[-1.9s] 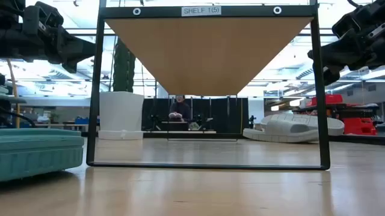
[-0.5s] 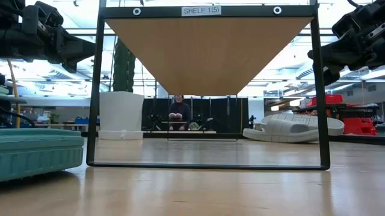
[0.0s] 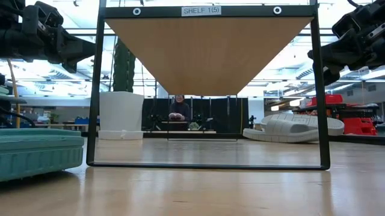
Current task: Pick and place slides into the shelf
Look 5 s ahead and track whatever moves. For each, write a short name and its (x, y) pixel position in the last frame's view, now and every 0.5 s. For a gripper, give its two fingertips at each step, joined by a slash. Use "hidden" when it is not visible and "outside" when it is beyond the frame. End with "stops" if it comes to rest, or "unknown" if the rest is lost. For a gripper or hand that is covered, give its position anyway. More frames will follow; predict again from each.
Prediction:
robot's left gripper: (106, 53)/(105, 52) (106, 53)/(105, 52) (106, 53)/(105, 52) (106, 53)/(105, 52) (106, 53)/(106, 53) (106, 53)/(106, 51) (106, 48)/(106, 46) (106, 51)/(106, 47) (106, 45)/(104, 36) (119, 23)/(119, 13) outside
robot's right gripper: (310, 55)/(308, 56) (310, 55)/(308, 56) (310, 55)/(308, 56) (310, 55)/(308, 56) (310, 55)/(308, 56) (310, 55)/(309, 56) (308, 55)/(307, 57) (297, 64)/(297, 65) (295, 46)/(295, 48) (300, 17)/(300, 18) outside/(296, 1)

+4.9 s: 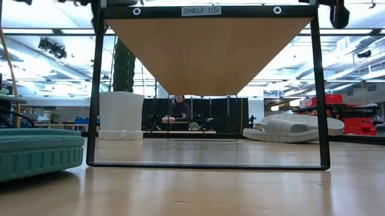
robot's left gripper: (142, 4)/outside outside outside outside outside outside outside outside outside outside outside
robot's right gripper: (297, 0)/(297, 2) outside/(295, 0) outside (286, 18)/(290, 22) (289, 53)/(294, 56) (302, 68)/(309, 71) stops

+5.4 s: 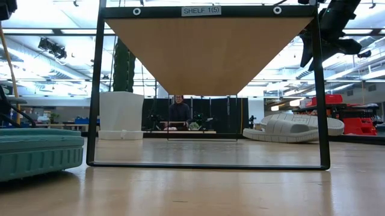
teal slide sandal: (36, 154) (36, 152) (36, 152) (36, 153) (38, 154) (32, 164) hidden hidden hidden hidden hidden

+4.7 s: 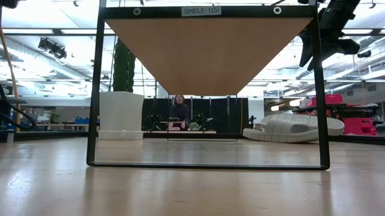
robot's left gripper: outside outside outside outside outside outside (150, 9)/(151, 7) (163, 27)/(164, 25) (155, 36)/(156, 35) (161, 54)/(162, 53) (168, 56)/(169, 55)

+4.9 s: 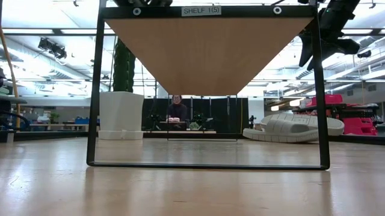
robot's left gripper: (170, 55)/(171, 54) (163, 61)/(164, 60) (163, 61)/(163, 60) (165, 59)/(166, 58) (162, 69)/(163, 68) (164, 69)/(165, 67) (163, 71)/(166, 67) (162, 71)/(166, 68) (161, 73)/(166, 67) (167, 67)/(172, 60) (171, 53)/(177, 43)

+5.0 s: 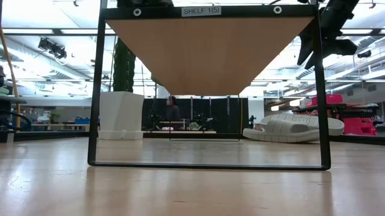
robot's left gripper: (171, 53)/(177, 43) (166, 45)/(171, 36) (142, 25)/(147, 14) (128, 17)/(132, 7) (128, 15)/(132, 6) (134, 9)/outside stops
robot's right gripper: (299, 65)/(306, 69) (320, 63)/(326, 67) (343, 48)/(350, 55) outside outside outside outside outside outside outside outside

